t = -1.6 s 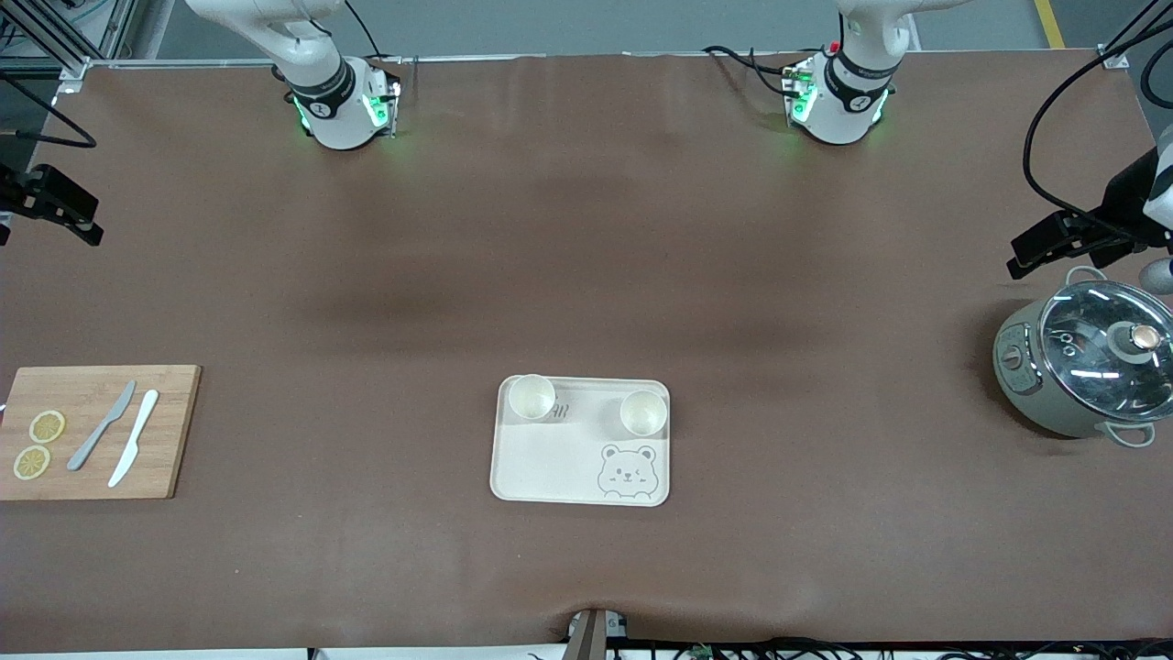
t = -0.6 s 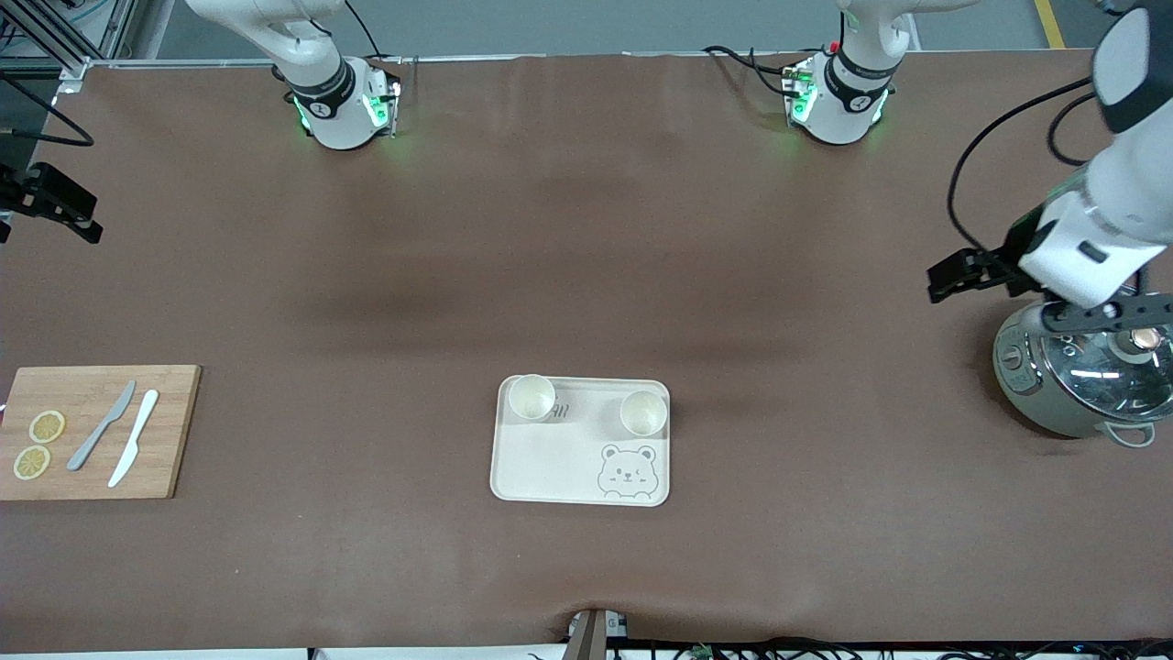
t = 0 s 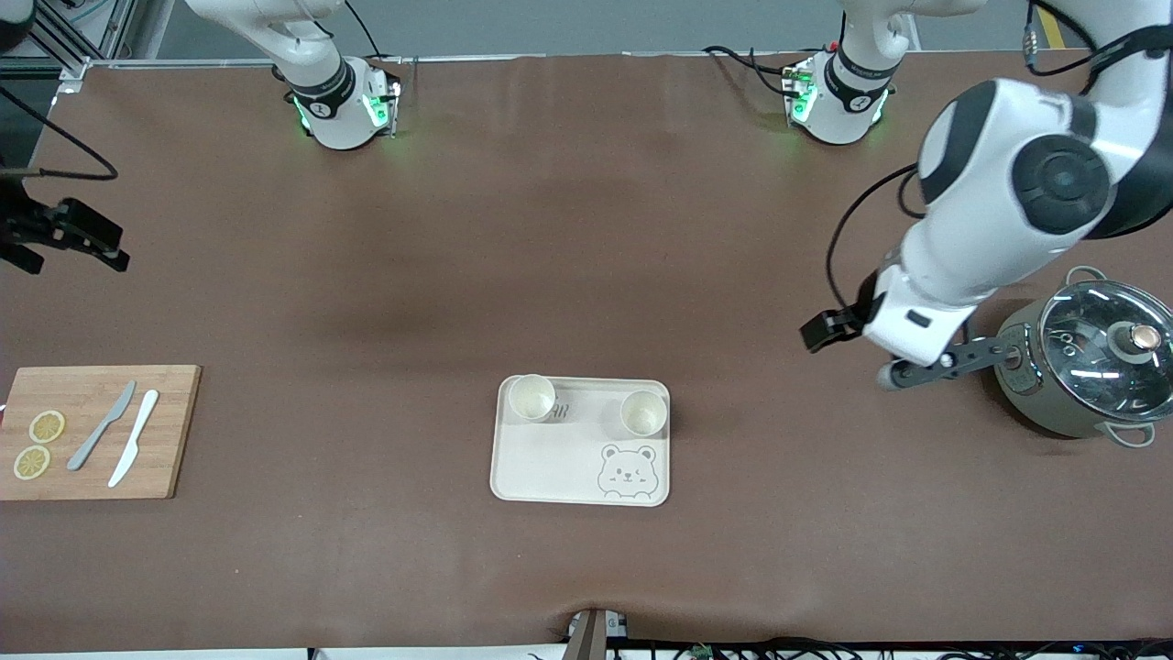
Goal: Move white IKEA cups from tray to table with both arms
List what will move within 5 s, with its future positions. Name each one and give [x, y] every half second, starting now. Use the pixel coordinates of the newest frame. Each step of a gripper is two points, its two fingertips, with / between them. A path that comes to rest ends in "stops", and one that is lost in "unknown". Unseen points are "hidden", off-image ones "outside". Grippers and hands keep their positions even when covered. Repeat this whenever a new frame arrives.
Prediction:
white cup: [533, 398] [533, 398] [533, 398] [533, 398] [533, 398] [533, 398] [533, 398] [533, 398] [533, 398] [494, 395] [433, 385]
white cup: [643, 412] [643, 412] [643, 412] [643, 413] [640, 414] [643, 415] [670, 419] [736, 413] [803, 408] [824, 396] [834, 387]
robot's left gripper: [810, 347]/[872, 330] [724, 391]/[776, 369] [671, 406]/[719, 387] [644, 417]/[677, 404] [651, 410]/[657, 408] [653, 413]/[655, 412] [684, 414]/[686, 413] [747, 414]/[749, 413] [819, 405]/[820, 404] [842, 385]/[843, 384] [848, 378]/[849, 377]
robot's right gripper: [46, 269]/[125, 267] [113, 329]/[181, 327] [124, 338]/[192, 335] [232, 383]/[289, 377] [334, 404]/[384, 408] [399, 393]/[447, 407] [475, 380]/[520, 397] [497, 388]/[524, 400] [520, 393]/[521, 394] [489, 375]/[491, 376] [412, 391]/[414, 391]

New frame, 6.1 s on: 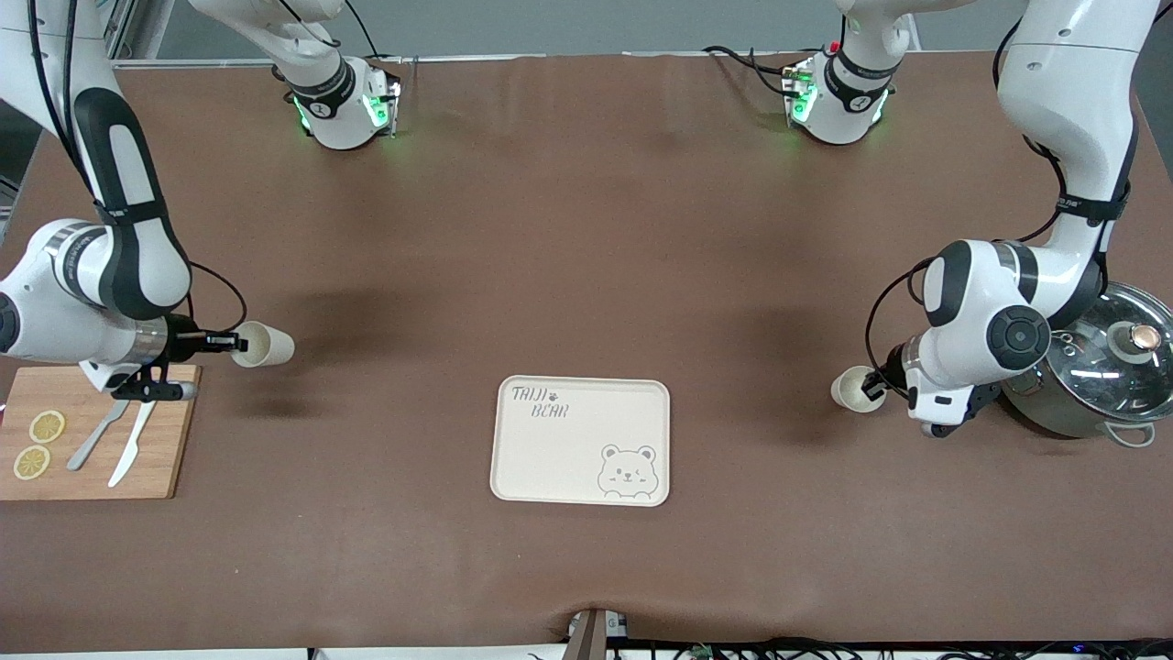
robot's left gripper: [871, 380]/[873, 378] [861, 395]/[889, 373] [879, 390]/[920, 359] [903, 373]/[952, 347] [932, 344]/[990, 322] [966, 310]/[1032, 295] [988, 273]/[1063, 259] [1024, 254]/[1105, 241] [1033, 251]/[1114, 237] [1038, 224]/[1123, 213] [1045, 208]/[1129, 198]
robot's right gripper: [242, 345]/[243, 345] [241, 337]/[242, 337] [234, 333]/[250, 333] [200, 328]/[243, 326] [108, 338]/[161, 333] [52, 347]/[123, 335] outside/[70, 264] [34, 223]/[100, 234] [15, 210]/[91, 224] stops

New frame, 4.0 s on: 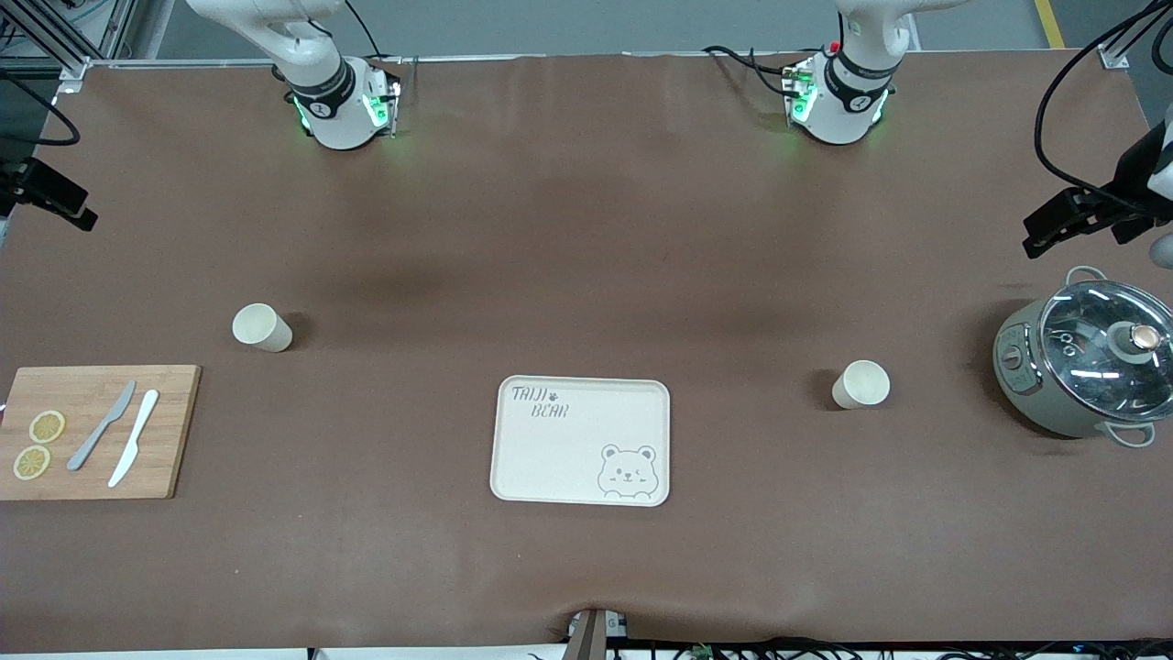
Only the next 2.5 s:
robot's left gripper: [1031, 252]/[1112, 238] [1039, 227]/[1123, 216] [1046, 208]/[1129, 197] [1049, 212]/[1133, 203] [1047, 214]/[1129, 206] [1039, 218]/[1119, 211]

